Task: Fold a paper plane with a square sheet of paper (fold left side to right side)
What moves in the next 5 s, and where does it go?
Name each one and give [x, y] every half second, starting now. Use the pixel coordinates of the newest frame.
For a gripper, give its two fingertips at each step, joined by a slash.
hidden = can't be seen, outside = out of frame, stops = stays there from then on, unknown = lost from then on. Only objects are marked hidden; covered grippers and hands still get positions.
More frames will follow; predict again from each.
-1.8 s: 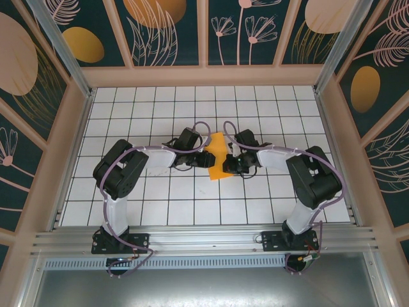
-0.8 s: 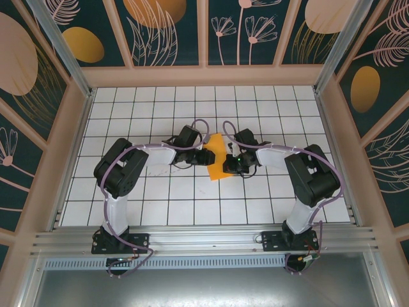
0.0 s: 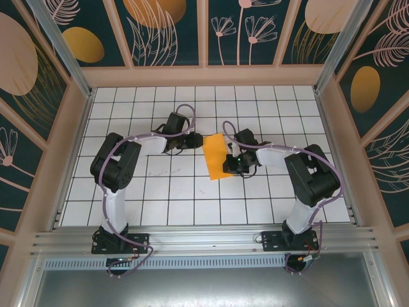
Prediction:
robot's left gripper: [196, 142]/[202, 142] [211, 148]/[215, 148] [209, 144]/[214, 144] [205, 140]/[210, 140] [196, 127]/[202, 126] [199, 142]/[205, 141] [206, 149]/[212, 148] stops
robot's right gripper: [225, 171]/[225, 172] [224, 171]/[225, 172] [225, 172]/[225, 172] [225, 172]/[225, 172] [221, 175]/[222, 175] [226, 151]/[234, 154] [228, 153]/[239, 158] [226, 166]/[235, 170] [222, 172]/[231, 176] [218, 171]/[228, 176] [218, 164]/[228, 170]

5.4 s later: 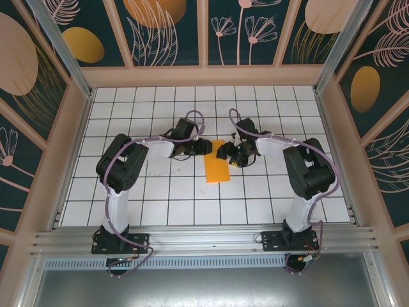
robot's left gripper: [205, 150]/[211, 149] [205, 150]/[211, 149] [206, 150]/[212, 149] [203, 143]/[210, 142] [185, 139]/[196, 141] [216, 172]/[228, 183] [218, 173]/[231, 185] [221, 172]/[225, 176] [221, 173]/[221, 173] [220, 163]/[220, 163] [217, 167]/[217, 167]
robot's right gripper: [218, 158]/[230, 163] [215, 159]/[226, 164] [212, 157]/[222, 162] [211, 150]/[220, 155] [214, 150]/[221, 155] [214, 150]/[222, 155] [214, 151]/[222, 156] [215, 151]/[222, 157] [215, 143]/[225, 150] [232, 146]/[239, 150] [226, 171]/[226, 171]

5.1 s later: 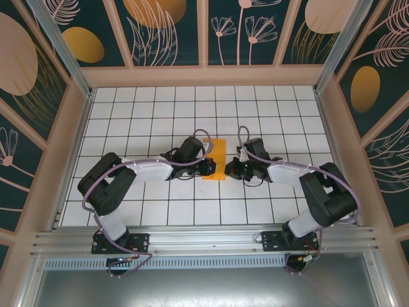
robot's left gripper: [215, 168]/[215, 168] [211, 168]/[211, 168] [209, 161]/[209, 161] [206, 163]/[206, 163] stops
robot's right gripper: [224, 172]/[225, 172] [222, 174]/[222, 174] [222, 175]/[222, 175] [222, 175]/[222, 175] [222, 175]/[223, 175] [222, 175]/[222, 175] [222, 175]/[222, 175] [222, 175]/[222, 175] [223, 173]/[223, 173] [218, 162]/[218, 162] [212, 160]/[212, 160]

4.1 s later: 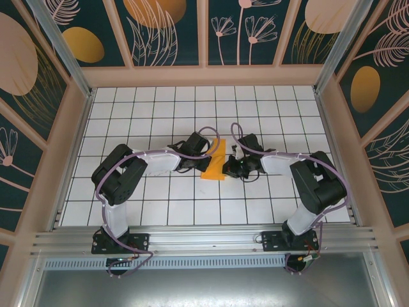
robot's left gripper: [205, 161]/[205, 161] [205, 161]/[205, 161] [205, 161]/[205, 161] [205, 161]/[205, 161] [205, 161]/[205, 161] [200, 156]/[205, 159] [208, 166]/[211, 167] [210, 174]/[213, 174] [207, 175]/[209, 175] [202, 176]/[202, 176] [199, 173]/[199, 173]
robot's right gripper: [223, 172]/[223, 173] [217, 160]/[217, 160] [212, 160]/[212, 160] [214, 161]/[214, 162] stops

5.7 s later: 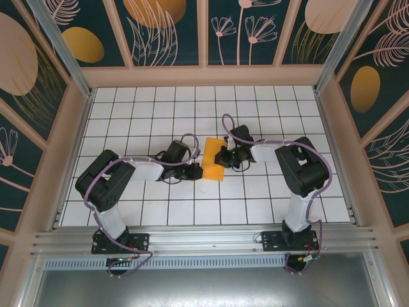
robot's left gripper: [202, 174]/[202, 174] [202, 175]/[202, 175] [202, 175]/[202, 175] [202, 175]/[202, 175] [202, 175]/[202, 175] [202, 175]/[202, 175] [202, 175]/[202, 175] [202, 175]/[202, 175] [203, 174]/[203, 174] [212, 169]/[212, 169] [211, 170]/[211, 170]
robot's right gripper: [215, 163]/[215, 163] [212, 159]/[212, 159] [207, 168]/[207, 168] [209, 168]/[209, 168] [212, 166]/[213, 167] [219, 164]/[220, 164] [229, 159]/[229, 159] [217, 163]/[218, 163] stops

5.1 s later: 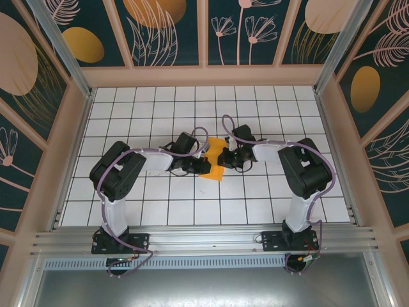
robot's left gripper: [210, 170]/[210, 170] [207, 172]/[207, 172] [197, 175]/[197, 175] [202, 169]/[202, 169] [202, 172]/[202, 172] [202, 172]/[202, 172] [202, 172]/[202, 172] [202, 171]/[202, 171] [202, 171]/[202, 171] [201, 171]/[203, 171] [200, 153]/[206, 153]
robot's right gripper: [219, 164]/[219, 164] [219, 164]/[219, 164] [219, 164]/[219, 164] [218, 164]/[219, 164] [219, 163]/[219, 163] [207, 168]/[207, 168] [207, 169]/[208, 169] [210, 168]/[210, 168] [221, 164]/[222, 165] [235, 160]/[235, 160] [238, 142]/[246, 147]

